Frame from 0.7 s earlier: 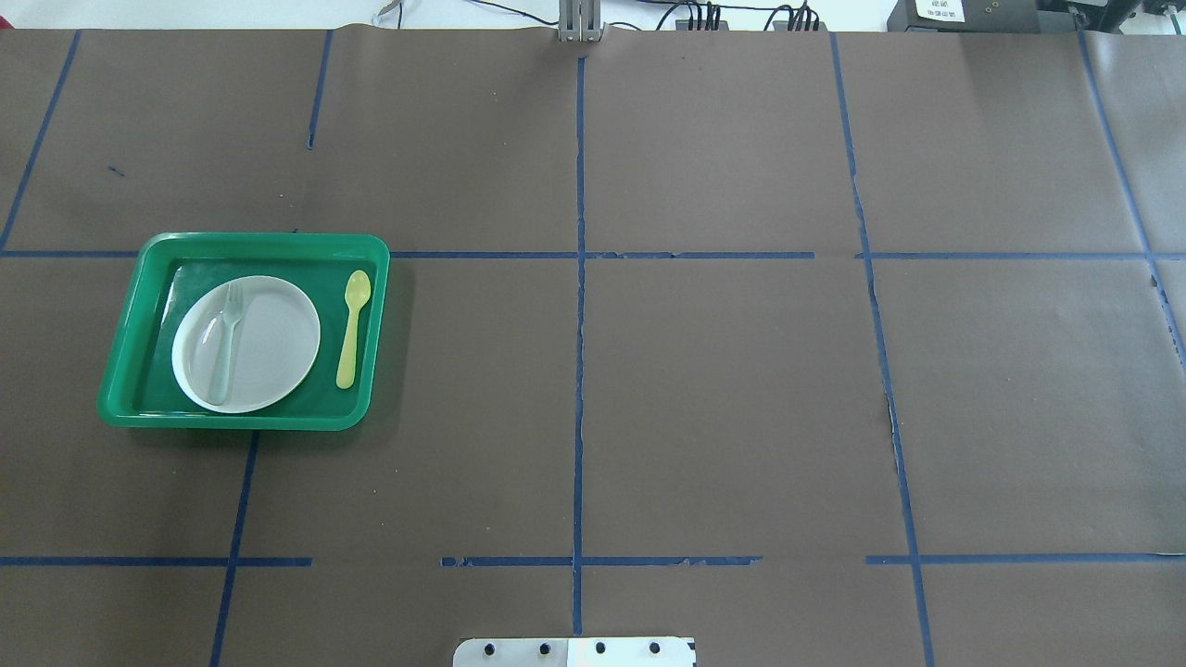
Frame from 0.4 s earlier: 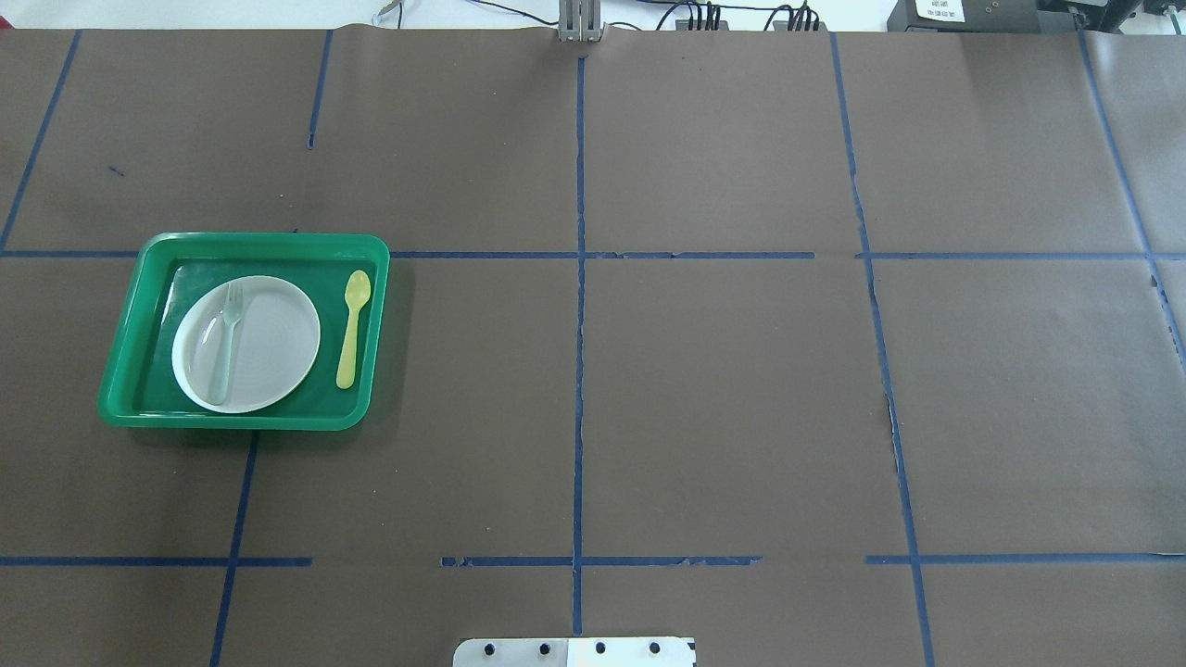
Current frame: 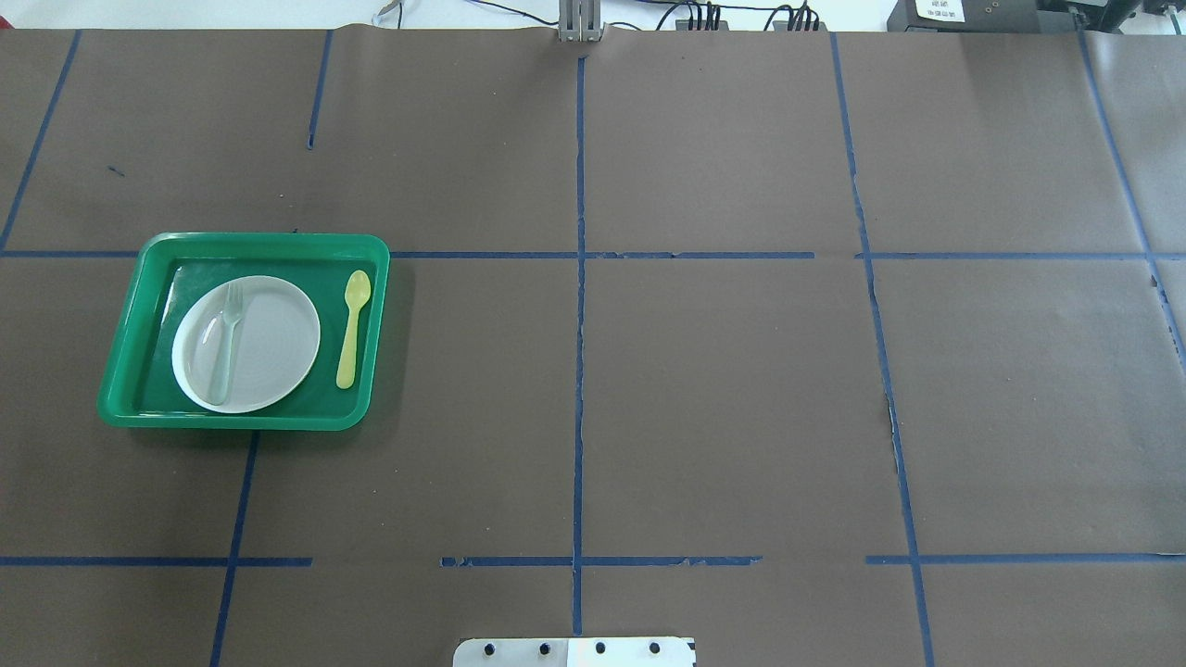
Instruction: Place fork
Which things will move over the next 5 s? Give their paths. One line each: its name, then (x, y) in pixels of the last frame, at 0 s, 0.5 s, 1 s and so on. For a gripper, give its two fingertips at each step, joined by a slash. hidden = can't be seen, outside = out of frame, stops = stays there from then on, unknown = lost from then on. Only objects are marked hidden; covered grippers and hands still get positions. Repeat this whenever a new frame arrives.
pale translucent plastic fork: (228, 341) (228, 341) (228, 341) (228, 341) (228, 341) (228, 341) (228, 341) (228, 342) (203, 319) (175, 303) (152, 310)
robot's left gripper: outside outside outside/(65, 265) (135, 307)/(204, 313) (177, 330)/(240, 335) (197, 347)/(255, 351) (203, 351)/(251, 354) (225, 354)/(238, 354) (225, 349)/(238, 349) (167, 312)/(180, 312) (145, 321)/(157, 322)

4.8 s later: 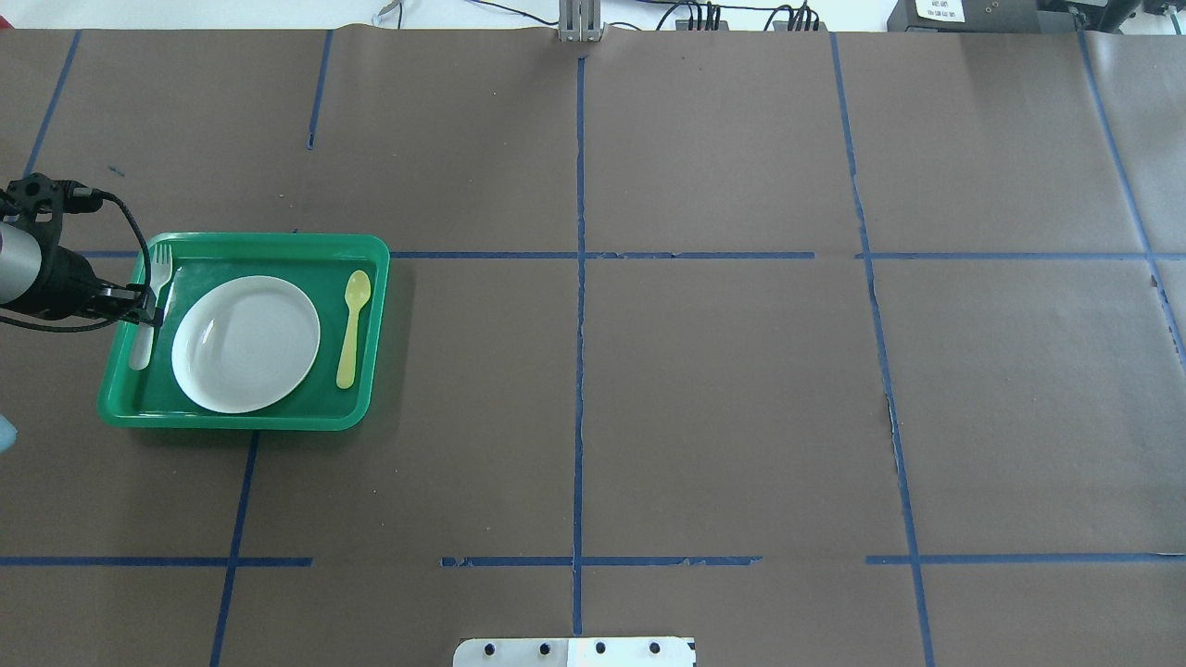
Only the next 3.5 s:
pale translucent plastic fork: (152, 306) (152, 316) (152, 326) stops
robot's left gripper: (148, 317)/(160, 317) (142, 327)/(154, 328) (136, 332)/(164, 334) (116, 331)/(171, 333) (35, 275)/(100, 273) outside outside outside

